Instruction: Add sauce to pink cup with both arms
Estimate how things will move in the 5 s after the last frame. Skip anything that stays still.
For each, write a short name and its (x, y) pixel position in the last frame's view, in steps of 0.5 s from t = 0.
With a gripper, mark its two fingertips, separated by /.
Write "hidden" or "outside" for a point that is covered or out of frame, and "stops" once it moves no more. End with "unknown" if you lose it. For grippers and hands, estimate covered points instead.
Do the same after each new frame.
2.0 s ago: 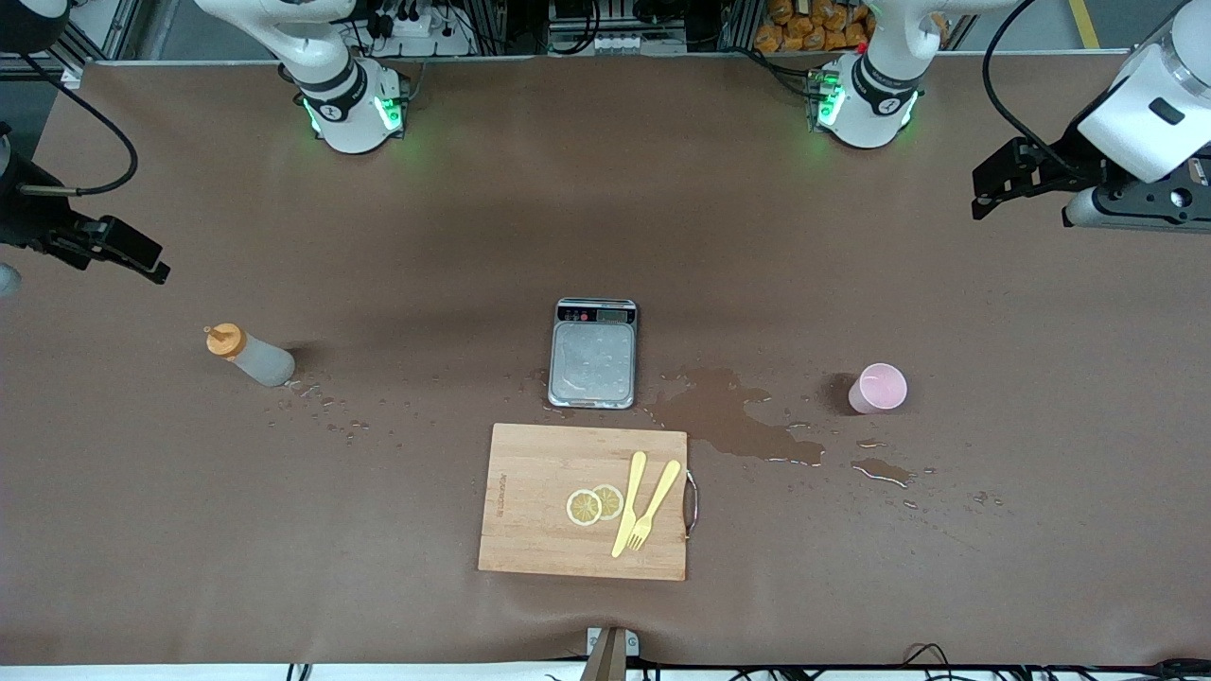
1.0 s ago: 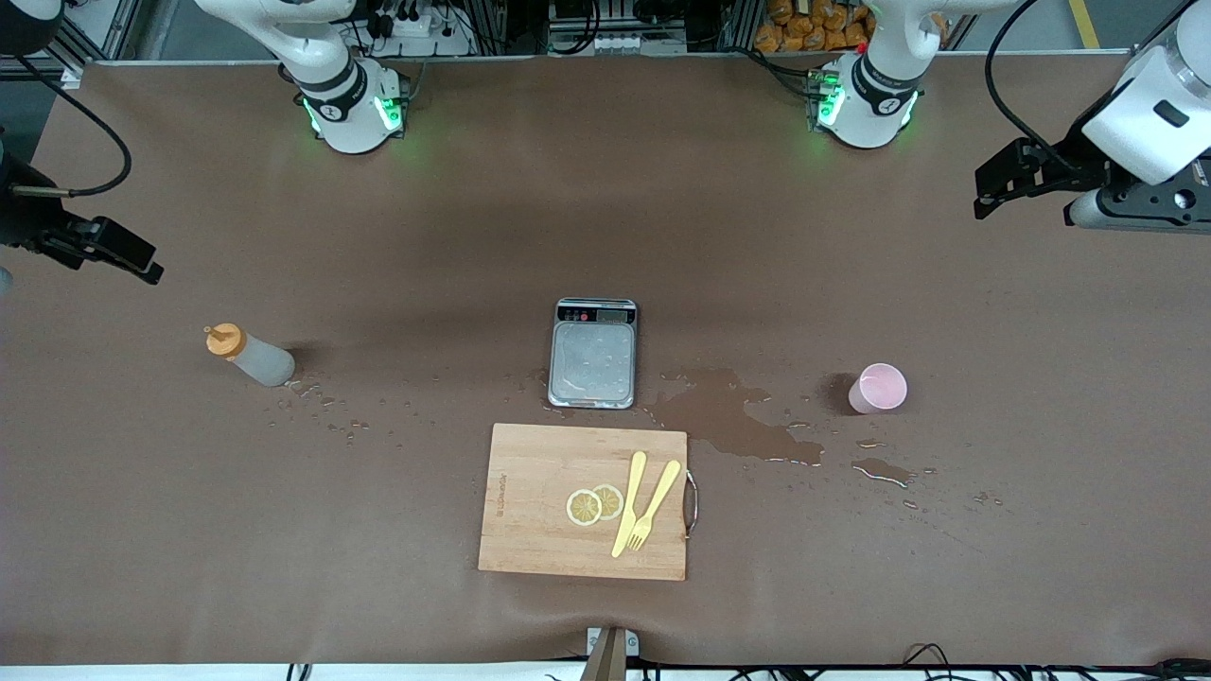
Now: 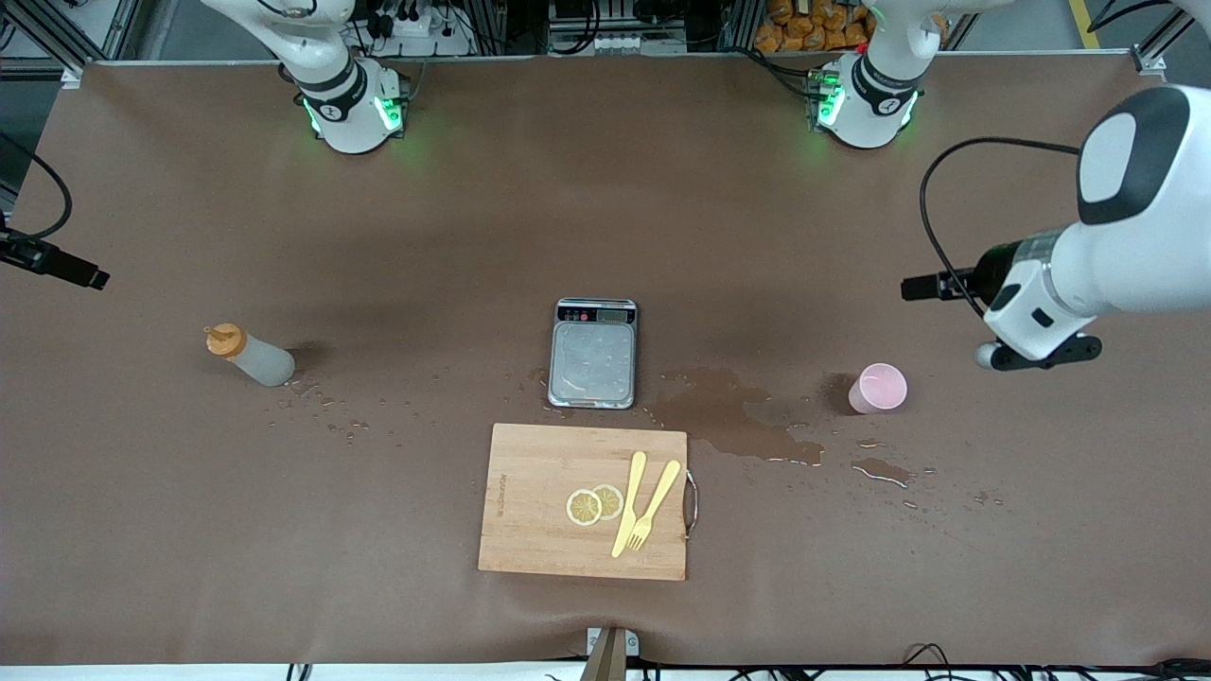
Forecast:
pink cup: (878, 388) (878, 388) (878, 388) (878, 388) (878, 388) (878, 388) (878, 388) (878, 388) (875, 400) (874, 405) (846, 401)
robot's left gripper: (905, 290)/(967, 283) (908, 343)/(961, 331) (907, 366)/(957, 354) (892, 381)/(941, 371) (884, 389)/(931, 379) (877, 391)/(924, 381) (875, 392)/(912, 384) (880, 390)/(895, 387) (894, 400)/(899, 399) (897, 403)/(899, 403) (881, 399)/(882, 399)
robot's right gripper: (36, 256)/(103, 281) (54, 244)/(95, 281) (84, 255)/(98, 302) (130, 284)/(124, 334) (186, 303)/(174, 352) (207, 313)/(197, 361) (218, 323)/(209, 371) (232, 332)/(223, 379) (250, 335)/(244, 382) (254, 337)/(249, 380) (264, 341)/(262, 375)

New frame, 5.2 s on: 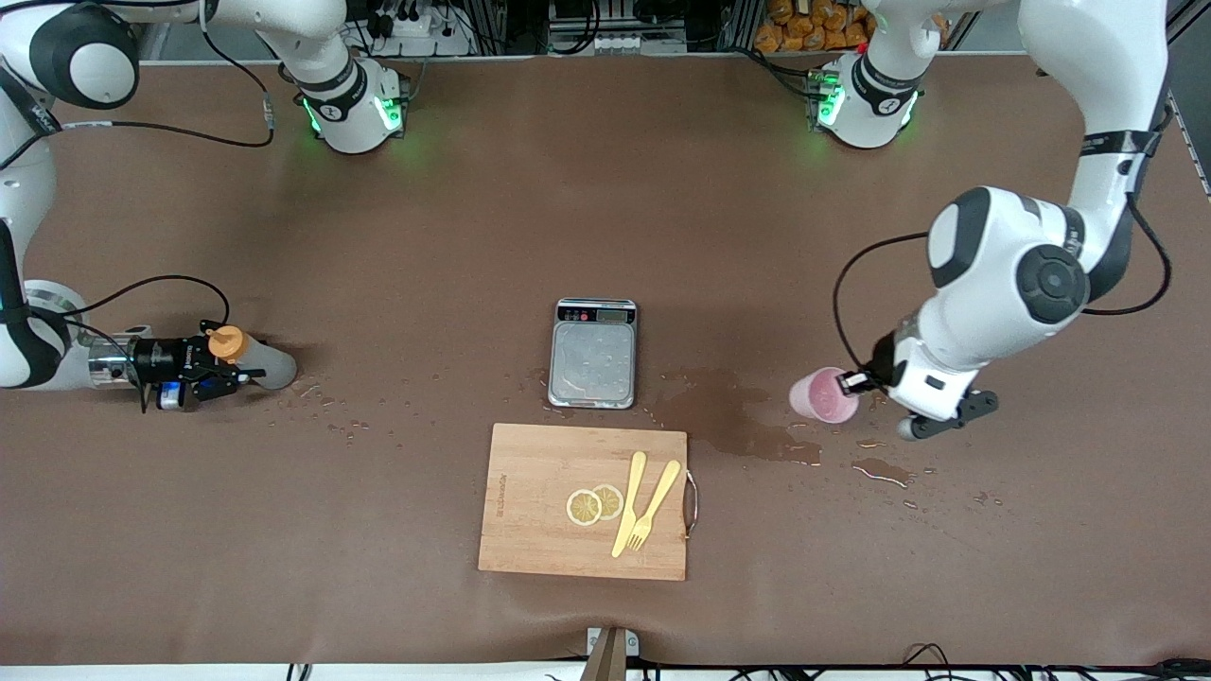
pink cup: (823, 395) (708, 374) (617, 369) (587, 375) (591, 359) stops
sauce bottle with orange cap: (255, 359) (236, 366) (218, 372) (207, 373) (216, 370) (246, 368) (282, 367) (329, 360) (389, 352) (436, 347) (464, 346)
robot's left gripper: (845, 390)/(847, 389) (737, 358)/(738, 357) (615, 363)/(616, 362) (598, 357)/(599, 356) (605, 345)/(606, 344) (603, 350)/(613, 343) (596, 371)/(634, 342) (660, 393)/(704, 359) (746, 380)/(797, 356) (818, 365)/(876, 357) (824, 358)/(885, 351)
robot's right gripper: (265, 345)/(264, 371) (252, 355)/(250, 378) (226, 361)/(226, 386) (209, 361)/(213, 388) (225, 356)/(230, 385) (250, 355)/(256, 384) (294, 354)/(299, 382) (329, 347)/(332, 374) (391, 332)/(390, 358) (424, 330)/(421, 355) (450, 330)/(446, 353)

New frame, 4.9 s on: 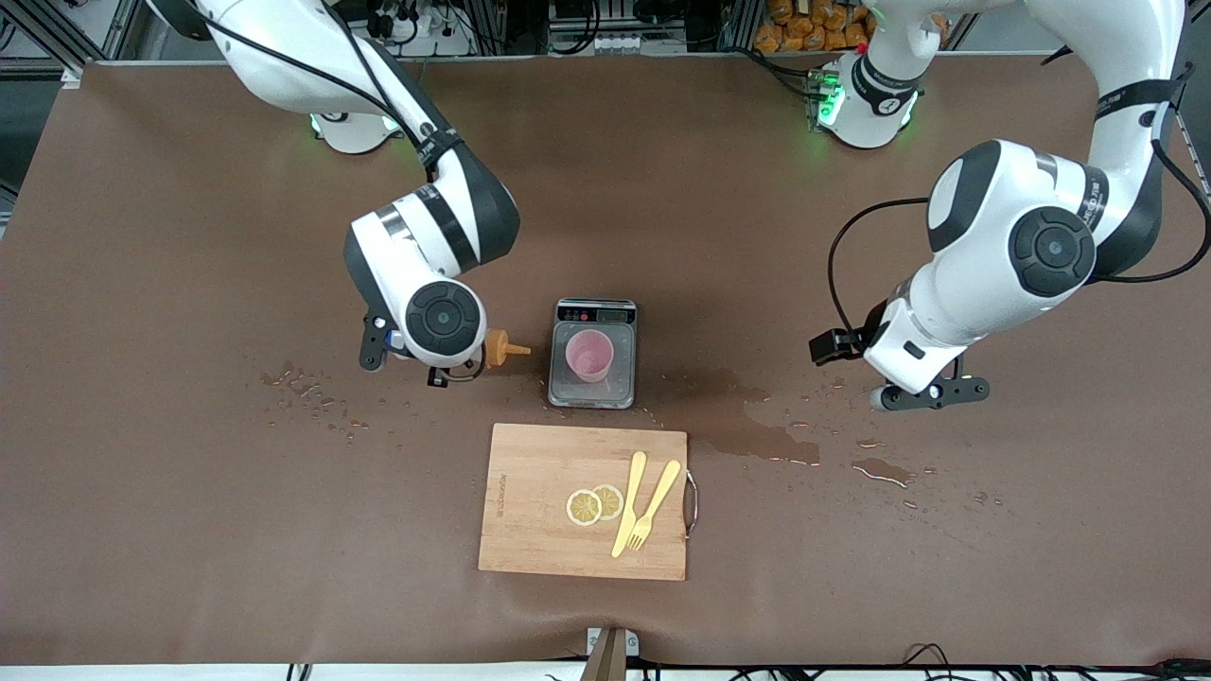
sauce bottle with orange cap: (458, 346) (482, 346) (495, 346) (496, 346) (495, 346) (486, 349) (454, 355) (405, 357) (329, 355) (246, 352) (233, 348)
robot's left gripper: (820, 359)/(881, 353) (853, 351)/(916, 346) (921, 293)/(994, 298) (1001, 240)/(1084, 248) (994, 232)/(1076, 243) (979, 224)/(1060, 237) (977, 222)/(1059, 236) (979, 219)/(1061, 233) stops
robot's right gripper: (446, 329)/(442, 353) (457, 330)/(454, 352) (462, 331)/(459, 353) (461, 330)/(458, 352) (455, 331)/(452, 353) (446, 329)/(443, 351) (436, 339)/(433, 362) (396, 348)/(394, 373) (348, 356)/(348, 381) (256, 339)/(258, 363) (239, 334)/(239, 355)

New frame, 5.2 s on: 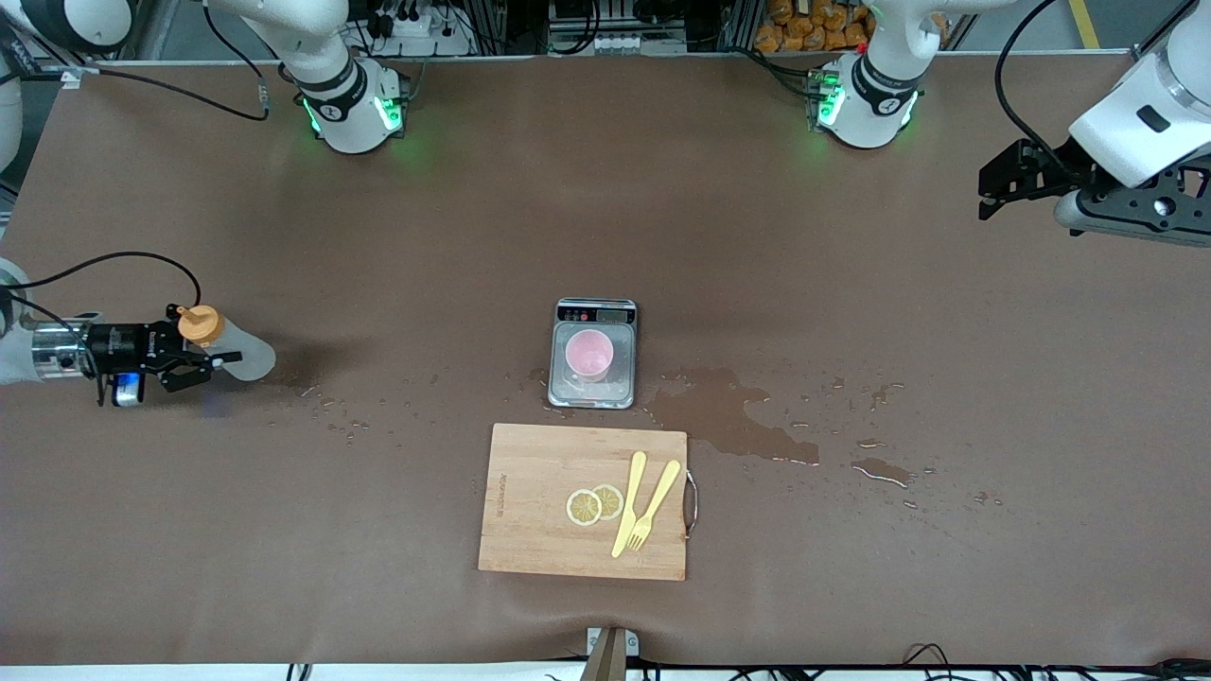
sauce bottle with orange cap: (229, 346) (257, 348) (252, 353) stops
robot's right gripper: (242, 335)/(242, 355) (267, 339)/(266, 356) (263, 345)/(261, 362) (248, 340)/(243, 380) (213, 347)/(210, 389) (166, 336)/(170, 376) (139, 332)/(153, 373) (147, 336)/(173, 375) (177, 316)/(226, 346) (159, 281)/(218, 305) (86, 237)/(149, 249)

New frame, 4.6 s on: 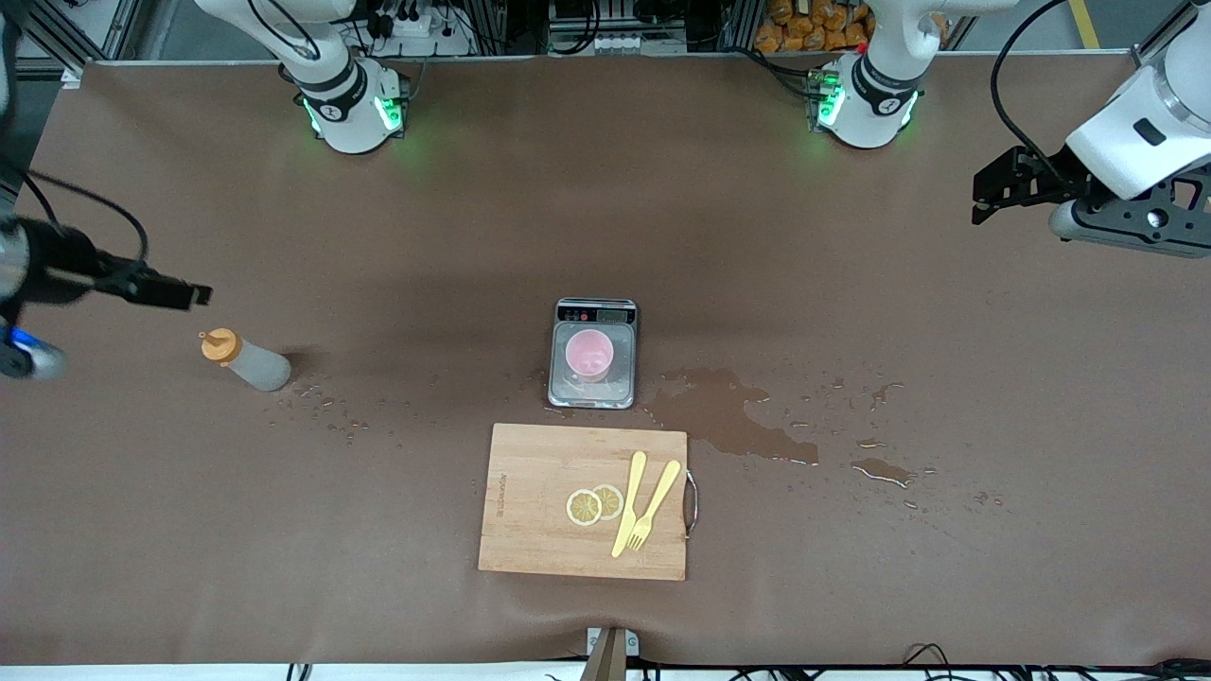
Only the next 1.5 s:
robot's right gripper: (144, 269)/(205, 292) (88, 237)/(150, 249) (72, 254)/(139, 264) (77, 277)/(152, 281)

